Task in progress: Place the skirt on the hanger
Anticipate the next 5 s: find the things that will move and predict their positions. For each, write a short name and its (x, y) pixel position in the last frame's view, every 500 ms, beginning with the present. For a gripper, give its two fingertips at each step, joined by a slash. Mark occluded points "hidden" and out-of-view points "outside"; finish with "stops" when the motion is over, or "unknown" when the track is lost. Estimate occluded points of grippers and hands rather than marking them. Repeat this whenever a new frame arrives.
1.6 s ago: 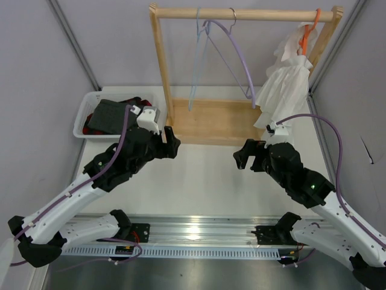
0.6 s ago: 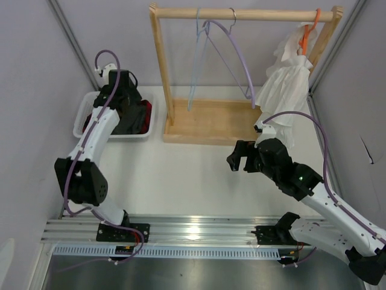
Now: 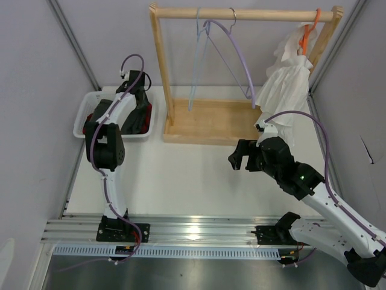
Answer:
dark grey dotted skirt: (118, 117) (118, 117) (118, 117) (119, 114) (123, 117) (131, 125) (139, 134) (157, 147) (176, 161) (176, 164) (172, 163)
robot's left gripper: (130, 110)/(141, 107) (133, 113)/(141, 111) (132, 109)/(132, 109) (121, 89)/(121, 89) (120, 79)/(120, 79) (103, 48)/(103, 48) (137, 80)/(137, 80) (159, 100)/(159, 100) (168, 112)/(168, 112) (168, 110)/(168, 110) (165, 113)/(165, 113)
robot's right gripper: (230, 158)/(250, 157) (231, 158)/(251, 158) (230, 160)/(250, 159) (227, 159)/(246, 158) (226, 159)/(245, 159) (225, 160)/(245, 159) (225, 160)/(245, 159) (223, 157)/(242, 156) (220, 157)/(238, 158) (219, 169)/(232, 170) (201, 180)/(213, 176)

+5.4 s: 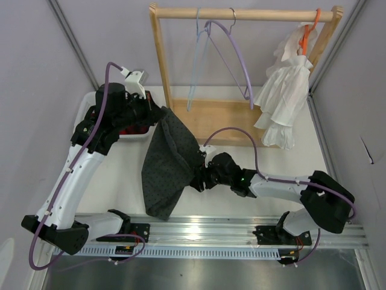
dark grey dotted skirt: (169, 163) (167, 164) (172, 165) (193, 170) (203, 173) (209, 181) (216, 162) (220, 157) (222, 157) (223, 157) (219, 157)
light blue wire hanger: (198, 59) (198, 59) (200, 59) (207, 59) (212, 54) (211, 59) (202, 58) (205, 59) stops
purple plastic hanger: (232, 58) (232, 58) (232, 58) (232, 58) (237, 49) (241, 58) (233, 59) stops
robot's left gripper: (165, 113)/(165, 113) (165, 114)/(165, 114) (168, 112)/(168, 112) (200, 109)/(200, 109) (214, 101)/(222, 104) (197, 96)/(213, 103) (170, 127)/(184, 131) (169, 156)/(179, 156) (173, 168)/(179, 169) (181, 175)/(187, 176) (183, 177)/(187, 177)
robot's right gripper: (191, 184)/(200, 178) (183, 179)/(191, 173) (186, 175)/(186, 175) (199, 173)/(199, 173) (204, 168)/(204, 168) (203, 152)/(203, 152) (216, 133)/(216, 133) (219, 127)/(219, 127) (221, 126)/(221, 126) stops

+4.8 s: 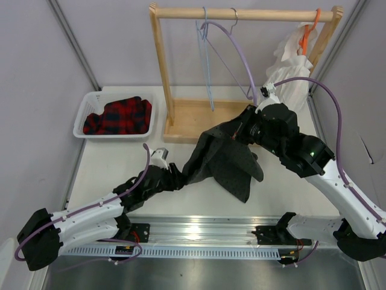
dark grey dotted skirt: (224, 157) (209, 158) (199, 156) (203, 166) (204, 177) (205, 163) (207, 158) (209, 167) (209, 172) stops
purple plastic hanger: (232, 57) (231, 58) (231, 59) (229, 59) (227, 59) (226, 59) stops
white skirts on orange hangers: (288, 85) (288, 85) (288, 85) (288, 85) (288, 85) (288, 70) (288, 62) (289, 73) (294, 85) stops
robot's left gripper: (180, 178)/(188, 178) (182, 165)/(182, 165) (150, 130)/(150, 130) (151, 141)/(151, 141) (159, 134)/(159, 134) (167, 120)/(167, 120) (169, 114)/(169, 114) (166, 151)/(166, 151) (162, 172)/(170, 171) (152, 147)/(165, 147) (142, 72)/(158, 74)
robot's right gripper: (223, 126)/(223, 126) (225, 125)/(225, 125) (242, 125)/(242, 125) (261, 149)/(261, 149) (242, 148)/(242, 148) (244, 131)/(244, 131) (243, 125)/(243, 125) (244, 152)/(244, 152) (244, 175)/(249, 182) (246, 171)/(252, 179) (247, 167)/(252, 173)

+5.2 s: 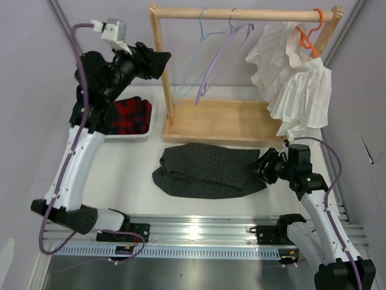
light blue wire hanger: (201, 59) (201, 59) (201, 58) (201, 57) (206, 56) (204, 51) (201, 51) (195, 50) (190, 60) (178, 81) (177, 145)
purple plastic hanger: (224, 57) (225, 58) (224, 58) (224, 57) (226, 57) (220, 54) (226, 57) (223, 57) (228, 59) (237, 59) (232, 57)
robot's left gripper: (154, 50)/(170, 53) (176, 41)/(190, 46) (192, 36)/(204, 41) (200, 31)/(210, 35) (212, 31)/(213, 32) (207, 24)/(207, 24) (206, 24)/(206, 24) (201, 22)/(201, 22) (196, 32)/(196, 32) (180, 55)/(180, 55) (185, 121)/(185, 121)
robot's right gripper: (246, 167)/(252, 173) (246, 164)/(251, 169) (246, 162)/(251, 167) (246, 162)/(251, 167) (246, 163)/(252, 167) (246, 163)/(252, 167) (246, 162)/(252, 167) (246, 162)/(252, 167) (246, 162)/(252, 167) (247, 163)/(252, 167) (251, 160)/(257, 163)

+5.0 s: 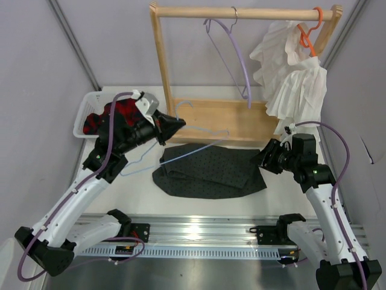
light blue wire hanger: (176, 143) (200, 172) (208, 176) (208, 179) (208, 178) (208, 179) (208, 177) (207, 172) (206, 168) (205, 167) (203, 163)
purple plastic hanger: (232, 57) (239, 56) (235, 57) (233, 58) (234, 58) (229, 59) (225, 58) stops
robot's left gripper: (185, 122)/(185, 122) (215, 154)/(215, 154) (220, 158)/(220, 158) (220, 162)/(220, 162) (220, 161)/(220, 161) (220, 160)/(220, 160) (220, 160)/(220, 160) (219, 154)/(219, 154) (215, 149)/(215, 149) (212, 150)/(212, 150) (208, 145)/(208, 145)
robot's right gripper: (251, 160)/(257, 163) (250, 167)/(256, 169) (244, 181)/(251, 183) (237, 186)/(245, 189) (236, 187)/(244, 189) (236, 185)/(243, 187) (239, 186)/(241, 186) (241, 179)/(242, 179) (242, 176)/(243, 176) (246, 173)/(247, 173) (248, 174)/(249, 174)

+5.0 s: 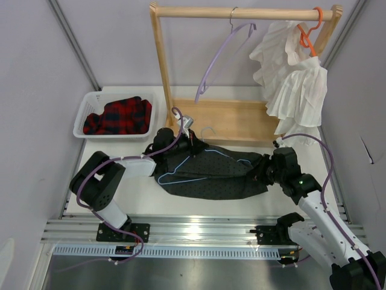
dark grey dotted skirt: (210, 173) (211, 173) (211, 173) (212, 172) (211, 170) (209, 162) (204, 160) (199, 160) (201, 162) (205, 161) (207, 158)
light blue wire hanger: (203, 163) (204, 158) (205, 157) (205, 151) (205, 148) (203, 138) (197, 137) (193, 140) (200, 139) (211, 136) (212, 132)
robot's left gripper: (208, 145)/(208, 145) (210, 138)/(210, 138) (211, 137)/(211, 137) (209, 130)/(209, 130) (211, 126)/(211, 126) (207, 114)/(207, 114) (193, 117)/(193, 117) (193, 117)/(193, 117) (208, 122)/(208, 122) (218, 117)/(218, 117) (216, 108)/(216, 108)
robot's right gripper: (248, 174)/(249, 174) (250, 175)/(250, 175) (251, 175)/(252, 176) (253, 177)/(254, 177) (253, 178)/(254, 178) (248, 179)/(249, 180) (247, 176)/(248, 176) (244, 168)/(245, 169) (241, 176)/(242, 176) (241, 175)/(242, 176) (242, 173)/(243, 173)

